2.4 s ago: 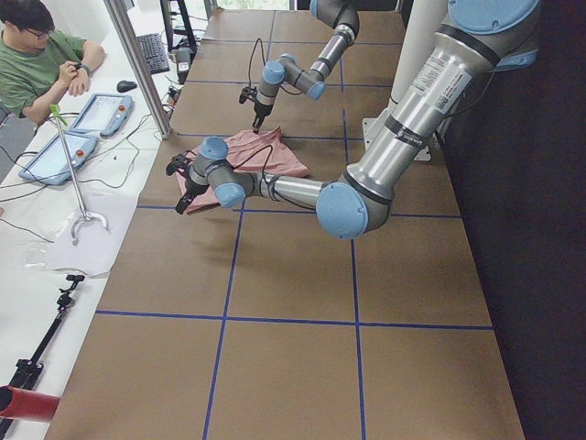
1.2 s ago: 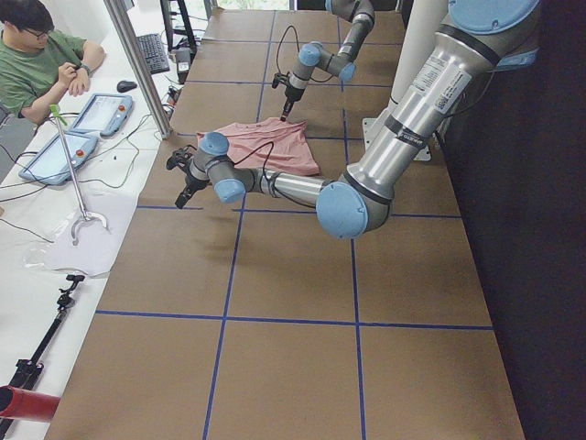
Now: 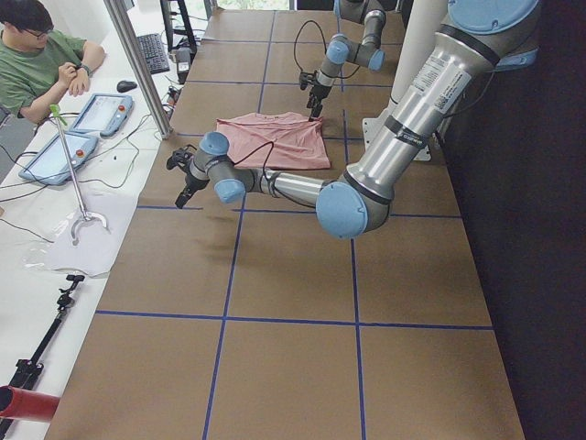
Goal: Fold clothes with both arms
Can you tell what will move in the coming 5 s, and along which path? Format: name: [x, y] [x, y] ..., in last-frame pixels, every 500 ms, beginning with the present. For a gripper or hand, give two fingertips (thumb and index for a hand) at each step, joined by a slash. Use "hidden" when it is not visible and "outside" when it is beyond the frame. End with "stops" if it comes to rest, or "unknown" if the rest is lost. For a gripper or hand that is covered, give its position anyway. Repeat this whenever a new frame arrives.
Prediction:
robot's left gripper: [180, 207]/[194, 192] [180, 207]/[194, 192] [180, 207]/[194, 192] [180, 207]/[194, 192] [180, 207]/[194, 191] [180, 207]/[194, 191] [181, 207]/[194, 191] [182, 206]/[195, 190] [182, 206]/[195, 190] [183, 204]/[196, 188] [208, 190]/[218, 172]
robot's right gripper: [311, 122]/[309, 109] [316, 122]/[312, 111] [317, 121]/[314, 116] [318, 122]/[316, 117] [319, 123]/[317, 120] [319, 123]/[318, 121] [317, 121]/[317, 121] [316, 115]/[316, 115] [321, 114]/[321, 114] [323, 116]/[321, 110] [319, 109]/[315, 99]

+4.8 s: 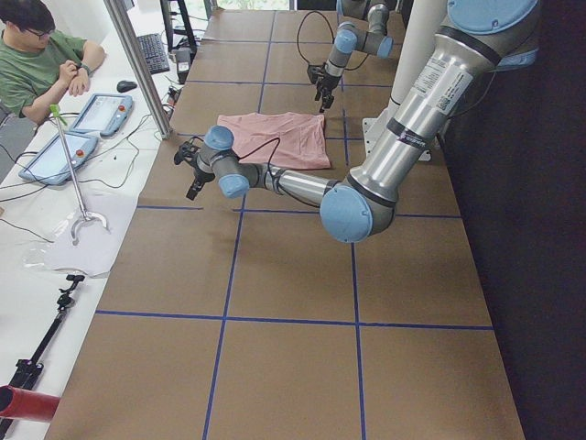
hand on the left: [75, 62]/[79, 66] [75, 62]/[79, 66] [75, 63]/[79, 67] [75, 64]/[79, 68] [76, 65]/[79, 68] [64, 57]/[67, 57] [46, 44]/[47, 40] [34, 35]/[34, 29] [25, 29]/[22, 20] [17, 22]/[11, 12] [21, 35]/[13, 28]
robot's left gripper: [191, 199]/[203, 182] [243, 180]/[250, 160] [309, 171]/[308, 151] [329, 159]/[326, 148] [325, 161]/[323, 149] [323, 168]/[321, 157] [325, 168]/[323, 158] [325, 169]/[323, 158] [326, 169]/[324, 159] [326, 167]/[325, 161] [328, 161]/[328, 161]
robot's right gripper: [321, 113]/[317, 102] [317, 106]/[314, 98] [311, 101]/[310, 95] stops

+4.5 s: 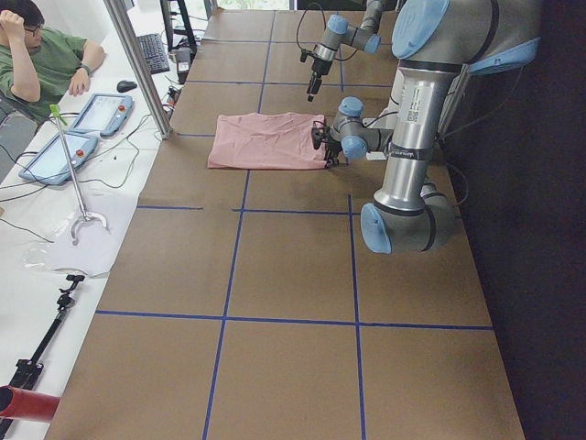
pink cloth garment: [269, 142] [270, 142] [270, 142] [270, 142] [270, 142] [270, 142] [270, 142] [271, 141] [276, 139] [288, 134] [301, 130]
hand on the left: [16, 22]/[11, 12] [21, 35]/[13, 28] [28, 47]/[19, 44] [60, 56]/[59, 59] [86, 64]/[93, 71] [89, 65]/[97, 73] [80, 57]/[88, 64] [72, 49]/[80, 54] [57, 43]/[63, 46] [32, 41]/[33, 40] [7, 40]/[3, 33]
hand on the right: [70, 89]/[74, 96] [70, 89]/[74, 96] [70, 89]/[74, 96] [70, 89]/[74, 96] [70, 89]/[74, 96] [70, 89]/[74, 95] [70, 89]/[74, 96] [70, 89]/[74, 96] [66, 88]/[69, 96] [53, 87]/[56, 95] [41, 86]/[43, 94]
robot's left gripper: [327, 168]/[325, 161] [328, 161]/[328, 161] [330, 158]/[330, 158] [329, 157]/[329, 156] [329, 156]/[329, 156] [329, 156]/[329, 156] [329, 156]/[329, 156] [329, 156]/[329, 156] [330, 155]/[329, 154] [335, 138]/[335, 138] [348, 116]/[348, 115]
robot's right gripper: [309, 101]/[309, 95] [309, 104]/[310, 98] [312, 116]/[314, 110] [310, 121]/[315, 113] [309, 124]/[314, 118] [310, 124]/[315, 117] [311, 126]/[316, 119] [312, 125]/[314, 122] [313, 123]/[313, 122] [319, 104]/[319, 104] [333, 87]/[333, 86]

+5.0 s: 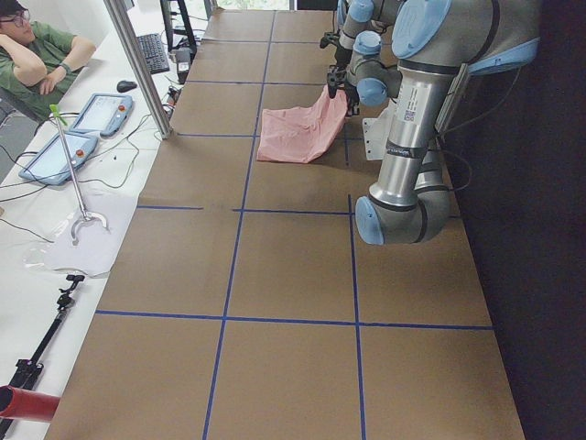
pink cloth garment: [301, 129] [295, 133] [289, 137] [286, 137] stops
hand on the left: [6, 39]/[1, 33] [11, 46]/[3, 41] [16, 52]/[5, 49] [15, 54]/[5, 51] stops
hand on the right: [40, 86]/[42, 94] [51, 90]/[53, 98] [60, 93]/[62, 101] stops
robot's left gripper: [348, 116]/[348, 115] [317, 125]/[317, 125] [290, 133]/[290, 133] [278, 143]/[278, 142] [274, 151]/[274, 150] [265, 157]/[268, 146] [260, 161]/[266, 145] [260, 161]/[266, 144] [261, 160]/[266, 143] [266, 160]/[270, 144] [285, 162]/[286, 147]
robot's right gripper: [333, 87]/[333, 86] [316, 100]/[316, 100] [293, 105]/[294, 105] [277, 112]/[277, 111] [274, 114]/[275, 113] [274, 118]/[278, 110] [288, 127]/[288, 113] [285, 129]/[285, 114] [256, 119]/[258, 103] [233, 97]/[235, 82] [232, 91]/[234, 77]

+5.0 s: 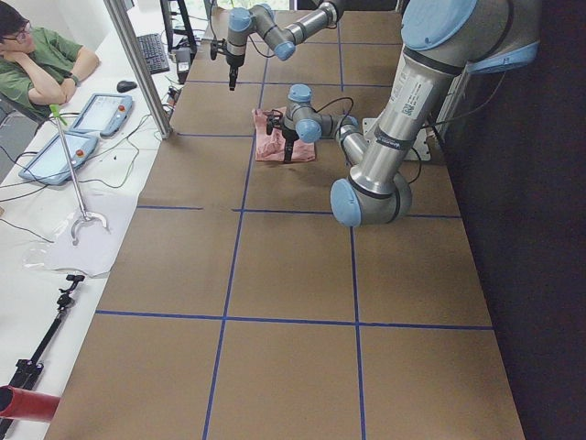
robot's left gripper: [285, 163]/[287, 147] [275, 166]/[277, 151] [239, 176]/[244, 162] [217, 176]/[226, 160] [216, 175]/[225, 160] [216, 174]/[225, 158] [216, 174]/[226, 158] [217, 172]/[226, 156] [218, 171]/[227, 155] [244, 159]/[247, 142] [265, 147]/[263, 137]
robot's right gripper: [233, 91]/[234, 77] [234, 90]/[235, 76] [237, 94]/[238, 81] [255, 112]/[258, 100] [264, 120]/[266, 114] [263, 119]/[264, 113] [262, 118]/[263, 115] [259, 114]/[259, 114] [255, 114]/[256, 111] [242, 103]/[245, 91] [237, 94]/[240, 82]

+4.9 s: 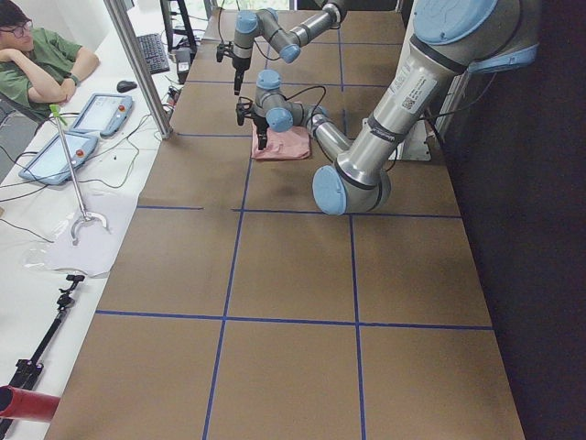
robot's left gripper: [264, 148]/[261, 133] [267, 151]/[265, 142] [266, 154]/[264, 145] [259, 152]/[259, 151] [249, 157]/[249, 156] [243, 156]/[246, 141] [218, 171]/[232, 154] [206, 229]/[221, 205] [215, 289]/[225, 259] [245, 333]/[253, 299] [258, 331]/[263, 296]
robot's right gripper: [237, 94]/[240, 82] [238, 94]/[241, 81] [239, 94]/[241, 81] [239, 94]/[241, 82] [240, 95]/[242, 83] [240, 92]/[242, 80] [246, 55]/[245, 45] [268, 28]/[267, 21] [287, 21]/[287, 14] [291, 19]/[291, 12] [294, 15]/[294, 8]

